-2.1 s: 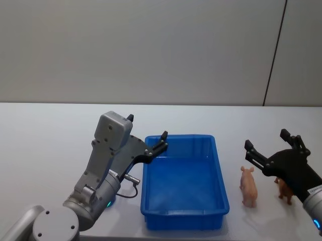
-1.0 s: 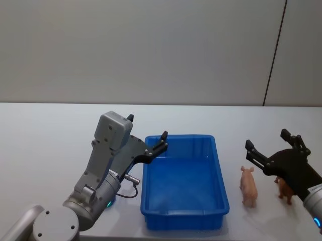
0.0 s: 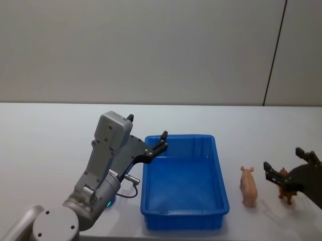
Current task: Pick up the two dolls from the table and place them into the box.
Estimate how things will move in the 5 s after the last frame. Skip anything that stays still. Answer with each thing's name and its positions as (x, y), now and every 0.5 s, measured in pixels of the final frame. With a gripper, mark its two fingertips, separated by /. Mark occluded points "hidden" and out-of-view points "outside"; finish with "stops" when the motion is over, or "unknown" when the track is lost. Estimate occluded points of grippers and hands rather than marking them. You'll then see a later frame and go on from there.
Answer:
brown toy horse: (286, 186) (286, 186) (286, 186) (286, 185) (281, 176) (257, 159) (233, 142) (201, 183) (190, 195) (186, 198) (186, 198)
robot's right gripper: (264, 167)/(294, 153) (269, 184)/(297, 169) (273, 191)/(300, 176) (278, 191)/(293, 183) (277, 181)/(289, 175) (266, 154)/(279, 148) (226, 150)/(238, 143) (195, 167)/(208, 157) (187, 173)/(212, 155) (206, 168)/(234, 152) (228, 174)/(255, 160)

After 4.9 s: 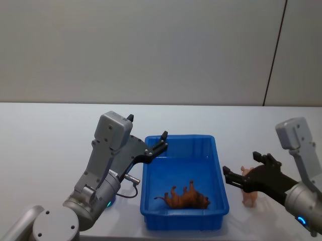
pink toy pig: (249, 187) (249, 187) (249, 187) (249, 187) (246, 178) (241, 155) (218, 149) (199, 170) (196, 175) stops
robot's left gripper: (130, 116)/(162, 132) (130, 116)/(162, 132) (130, 116)/(162, 132) (130, 116)/(162, 132) (130, 116)/(162, 132) (130, 116)/(162, 132) (130, 116)/(162, 132) (130, 116)/(162, 132) (130, 116)/(162, 132) (130, 116)/(162, 132) (119, 126)/(151, 140)
robot's right gripper: (225, 172)/(253, 158) (233, 185)/(261, 171) (232, 196)/(259, 183) (233, 199)/(256, 190) (241, 192)/(252, 188) (236, 167)/(247, 163) (210, 162)/(221, 156) (190, 171)/(210, 159) (198, 162)/(225, 147) (218, 156)/(244, 141) (224, 155)/(251, 139)

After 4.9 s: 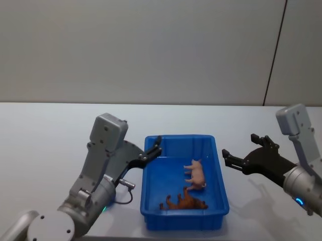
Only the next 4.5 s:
blue toy duck: (107, 194) (107, 194) (107, 194) (107, 194) (106, 193) (106, 192) (105, 191) (107, 186) (119, 166) (147, 169)
robot's left gripper: (123, 123)/(156, 137) (103, 141)/(136, 153) (97, 160)/(128, 171) (95, 176)/(124, 188) (92, 187)/(119, 200) (88, 185)/(115, 198) (94, 180)/(115, 191) (100, 181)/(114, 188) (112, 157)/(123, 164) (145, 128)/(157, 137)

